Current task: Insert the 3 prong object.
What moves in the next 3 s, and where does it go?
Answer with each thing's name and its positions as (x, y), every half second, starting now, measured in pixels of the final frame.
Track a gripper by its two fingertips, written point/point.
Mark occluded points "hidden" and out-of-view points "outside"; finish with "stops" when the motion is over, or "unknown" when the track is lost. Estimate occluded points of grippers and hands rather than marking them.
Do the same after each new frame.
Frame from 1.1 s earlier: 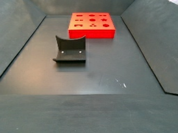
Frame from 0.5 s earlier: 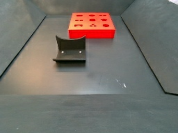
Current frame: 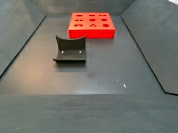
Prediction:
brown three-prong peg: hidden (88, 3) (90, 9) (92, 11) (93, 12) (94, 14) (95, 14)
robot gripper: outside outside (85, 7)/(94, 6) (87, 9)/(96, 9) (89, 11)/(98, 10) (89, 13)/(98, 12) (90, 14)/(99, 13)

